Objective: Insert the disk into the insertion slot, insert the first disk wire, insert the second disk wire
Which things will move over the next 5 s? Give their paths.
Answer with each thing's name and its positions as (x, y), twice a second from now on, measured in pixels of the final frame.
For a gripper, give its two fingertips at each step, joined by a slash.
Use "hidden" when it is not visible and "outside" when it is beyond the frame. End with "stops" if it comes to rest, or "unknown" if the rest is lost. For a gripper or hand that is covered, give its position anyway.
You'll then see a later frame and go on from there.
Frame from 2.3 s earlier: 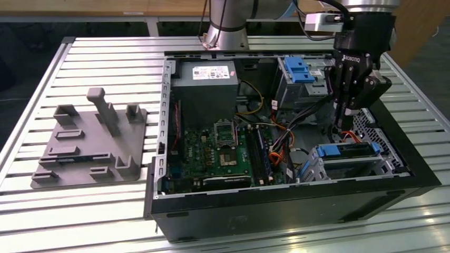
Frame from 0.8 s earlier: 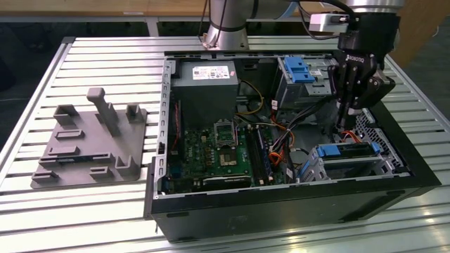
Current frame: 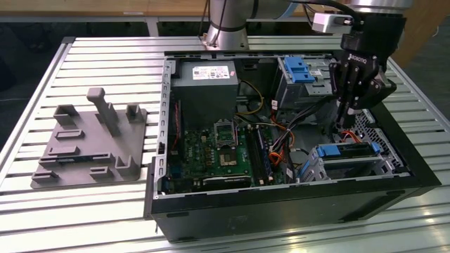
gripper: (341, 123)/(344, 126) (342, 126)/(345, 128) (341, 127)/(344, 130) (344, 131)/(347, 134) (344, 134)/(348, 137) (341, 131)/(344, 135) (340, 129)/(343, 133) stops

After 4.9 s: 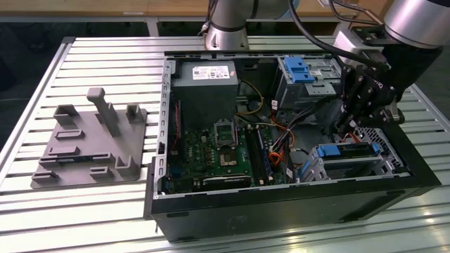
gripper: (341, 127)/(343, 131) (341, 127)/(343, 131) (341, 127)/(344, 131) (341, 127)/(343, 131) (341, 127)/(343, 131) (341, 127)/(344, 131) (342, 127)/(345, 131) (345, 131)/(347, 136) (347, 134)/(350, 139) stops

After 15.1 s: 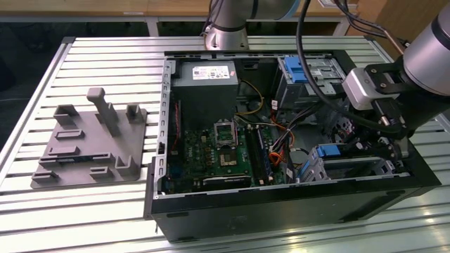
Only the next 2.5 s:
gripper: (348, 144)/(350, 149) (348, 145)/(350, 150) (347, 143)/(351, 152) (349, 136)/(356, 151) (354, 127)/(362, 143) (365, 117)/(369, 125)

